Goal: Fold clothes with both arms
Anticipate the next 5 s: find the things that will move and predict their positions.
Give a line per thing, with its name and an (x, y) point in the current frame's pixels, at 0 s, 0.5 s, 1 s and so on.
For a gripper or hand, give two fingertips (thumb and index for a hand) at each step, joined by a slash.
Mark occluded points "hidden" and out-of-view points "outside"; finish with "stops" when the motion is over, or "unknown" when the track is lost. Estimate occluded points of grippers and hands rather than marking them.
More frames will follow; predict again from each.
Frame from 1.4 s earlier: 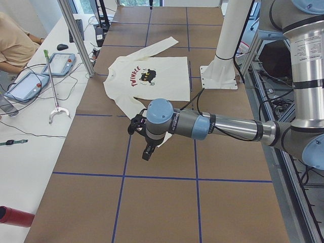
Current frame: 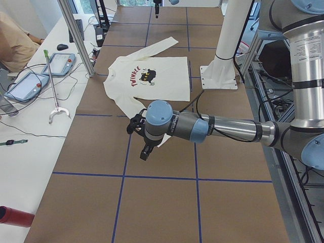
robot's left gripper: (145, 156)/(154, 141) (143, 154)/(153, 139) (142, 153)/(153, 138) (142, 153)/(153, 138) (142, 153)/(153, 138) (143, 154)/(154, 139) (144, 155)/(154, 140) (144, 154)/(154, 139) (144, 153)/(155, 138) (144, 151)/(155, 136) (149, 148)/(157, 133)
robot's right gripper: (159, 22)/(158, 18) (165, 30)/(167, 27) (169, 36)/(170, 33) (170, 38)/(172, 35) (171, 40)/(172, 37) (172, 39)/(172, 39) (169, 39)/(169, 39) (153, 46)/(153, 46) (138, 73)/(138, 73) (137, 86)/(141, 84) (136, 63)/(143, 62)

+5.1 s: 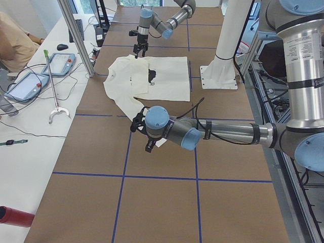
cream long-sleeved shirt: (143, 85) (143, 85) (143, 85) (143, 85) (143, 85) (143, 85) (143, 85) (144, 84) (145, 83) (145, 80) (145, 78)
robot's left gripper: (150, 148)/(158, 132) (157, 147)/(161, 132) (156, 148)/(159, 134) (156, 146)/(158, 135) (159, 147)/(161, 138) (161, 148)/(162, 140) (161, 148)/(162, 142) (159, 139)/(159, 139) (157, 102)/(157, 102) (155, 64)/(155, 64) (150, 53)/(150, 53)
robot's right gripper: (137, 60)/(143, 58) (142, 40)/(147, 38) (144, 29)/(147, 28) (147, 28)/(150, 26) (147, 28)/(150, 26) (147, 28)/(150, 26) (147, 28)/(150, 26) (147, 28)/(150, 26) (148, 28)/(151, 26) (151, 22)/(154, 21) (156, 18)/(158, 16)

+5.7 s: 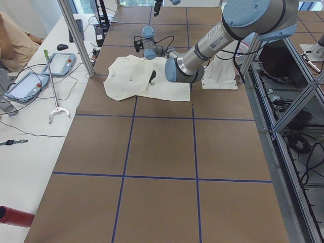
human hand: (1, 18)/(1, 15) (1, 18)/(1, 15) (3, 18)/(4, 16) (5, 18)/(8, 17) (6, 19)/(10, 17) (7, 20)/(10, 18) (7, 20)/(10, 19) (12, 17)/(15, 15) (12, 13)/(13, 10) (7, 8)/(4, 5) (6, 8)/(3, 4)
robot's left gripper: (148, 56)/(147, 52) (153, 63)/(152, 59) (153, 69)/(152, 64) (154, 71)/(153, 65) (156, 72)/(155, 65) (156, 72)/(155, 65) (156, 73)/(156, 65) (157, 72)/(156, 64) (162, 76)/(160, 67) (180, 96)/(178, 88) (190, 102)/(187, 96)
robot's right gripper: (156, 17)/(158, 16) (155, 26)/(158, 25) (171, 49)/(175, 47) (186, 57)/(190, 54) (187, 59)/(191, 55) (186, 59)/(190, 56) (186, 59)/(188, 57) (187, 60)/(187, 59) (185, 57)/(185, 57) stops

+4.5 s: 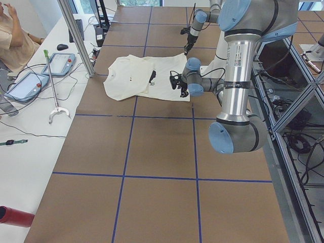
robot's left gripper: (180, 96)/(178, 88) (190, 102)/(187, 96) (190, 101)/(188, 97) (189, 96)/(189, 96) (193, 85)/(193, 85) (192, 73)/(191, 73) (156, 75)/(156, 75) (137, 88)/(136, 87) (132, 94)/(132, 93) stops
robot's right gripper: (186, 56)/(186, 56) (186, 56)/(186, 56) (186, 56)/(186, 56) (186, 56)/(186, 56) (193, 50)/(193, 50) (191, 39)/(191, 39) (167, 42)/(167, 42) (149, 50)/(149, 50) (143, 55)/(143, 55) (139, 54)/(139, 54) (137, 54)/(137, 54)

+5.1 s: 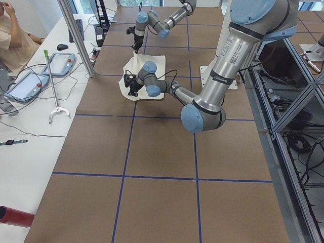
cream long-sleeved shirt: (143, 78) (143, 78) (143, 78) (143, 78) (143, 78) (143, 78) (153, 72) (162, 66) (169, 63) (173, 64) (173, 64)
robot's left gripper: (130, 95)/(130, 95) (129, 96)/(129, 91) (130, 95)/(130, 91) (130, 95)/(130, 90) (131, 95)/(130, 90) (132, 97)/(131, 92) (132, 97)/(131, 92) (133, 92)/(132, 87) (138, 84)/(137, 78) (156, 73)/(153, 67) (172, 78)/(169, 72)
robot's right gripper: (137, 55)/(137, 55) (139, 55)/(143, 52) (156, 51)/(161, 48) (162, 56)/(166, 53) (163, 58)/(167, 55) (164, 58)/(165, 57) (164, 56)/(164, 56) (179, 46)/(179, 46) (199, 43)/(199, 42) (197, 45)/(199, 43) (171, 47)/(176, 45)

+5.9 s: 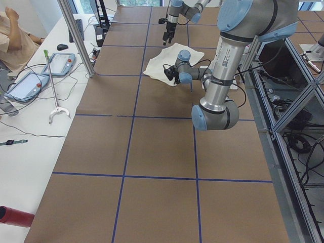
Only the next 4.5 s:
cream long-sleeved shirt: (173, 64) (173, 64) (173, 64) (173, 64) (173, 64) (173, 64) (172, 64) (171, 63) (161, 71) (150, 79)
human hand: (6, 11)/(7, 8) (6, 11)/(7, 8) (6, 12)/(7, 8) (6, 12)/(7, 8) (6, 12)/(7, 9) (7, 13)/(8, 9) (6, 12)/(6, 8) (4, 11)/(4, 7) (3, 10)/(2, 6) (1, 9)/(1, 5)
robot's left gripper: (175, 84)/(172, 79) (174, 82)/(171, 78) (175, 84)/(172, 80) (176, 85)/(173, 81) (176, 86)/(173, 82) (176, 87)/(175, 84) (176, 84)/(176, 84) (160, 83)/(160, 83) (125, 83)/(125, 83) (121, 83)/(120, 79)
robot's right gripper: (165, 46)/(170, 44) (164, 47)/(169, 45) (164, 47)/(169, 45) (164, 47)/(169, 45) (164, 47)/(169, 45) (164, 47)/(169, 45) (164, 47)/(169, 45) (164, 47)/(169, 45) (164, 47)/(169, 46) (165, 58)/(171, 56)

